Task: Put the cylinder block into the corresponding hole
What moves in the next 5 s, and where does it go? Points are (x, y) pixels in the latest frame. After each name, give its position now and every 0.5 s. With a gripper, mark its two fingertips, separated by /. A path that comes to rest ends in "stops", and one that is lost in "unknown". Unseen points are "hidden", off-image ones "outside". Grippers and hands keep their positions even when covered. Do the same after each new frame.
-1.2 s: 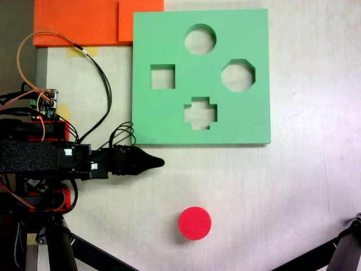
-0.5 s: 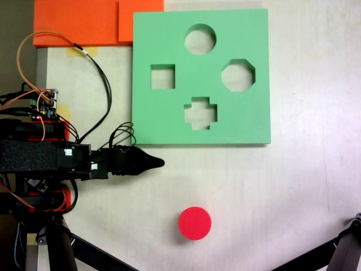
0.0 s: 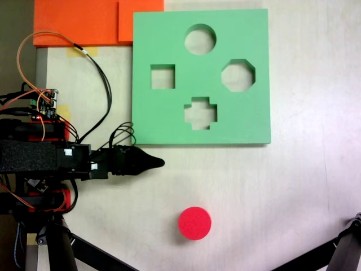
red cylinder block: (195, 223) (195, 223) (195, 223) (195, 223) (195, 223) (196, 223) (199, 224) (208, 229) (215, 232) stops
gripper: (158, 159)/(135, 160) (162, 185)/(143, 173) (159, 208)/(156, 181) (177, 220)/(170, 186) (198, 231)/(195, 196) (206, 242)/(208, 208) (210, 245)/(212, 213) (215, 239)/(216, 215) (214, 240)/(215, 213) (223, 248)/(227, 220) (228, 247)/(231, 223)

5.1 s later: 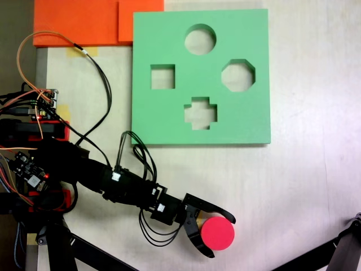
red cylinder block: (218, 233) (208, 225) (191, 139) (192, 98) (195, 66) (199, 34) (202, 30) (202, 31) (200, 34) stops
gripper: (229, 247)/(232, 222) (220, 242)/(223, 218) (205, 158)/(203, 137) (205, 47)/(188, 43) (210, 25)/(190, 27) (217, 18)/(196, 20) (219, 18)/(198, 21) (214, 28)/(192, 32) (196, 59)/(177, 58) (200, 114)/(188, 117) (165, 163)/(144, 164)

